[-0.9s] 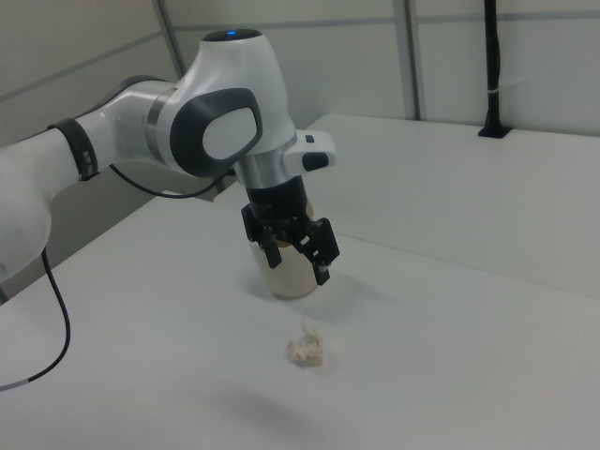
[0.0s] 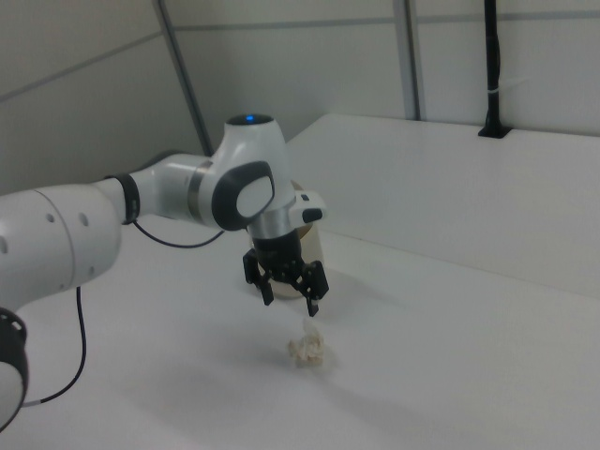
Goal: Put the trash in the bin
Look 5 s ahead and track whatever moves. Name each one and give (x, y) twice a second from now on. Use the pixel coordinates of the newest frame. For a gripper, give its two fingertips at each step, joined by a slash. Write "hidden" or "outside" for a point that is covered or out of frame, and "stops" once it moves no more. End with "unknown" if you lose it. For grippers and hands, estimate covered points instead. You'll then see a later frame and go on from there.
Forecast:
crumpled white paper: (307, 347) (309, 347) (313, 345) (316, 343) (301, 289) (286, 235) (277, 204) hidden hidden hidden hidden
gripper: (313, 312)/(272, 302) (314, 331)/(290, 327) (314, 327)/(312, 327) (316, 324)/(316, 324) (302, 272)/(302, 272) (283, 199)/(283, 199) (277, 204)/(274, 204) (298, 241)/(274, 238) (312, 294)/(275, 286) (326, 286)/(287, 275) (318, 274)/(278, 261)

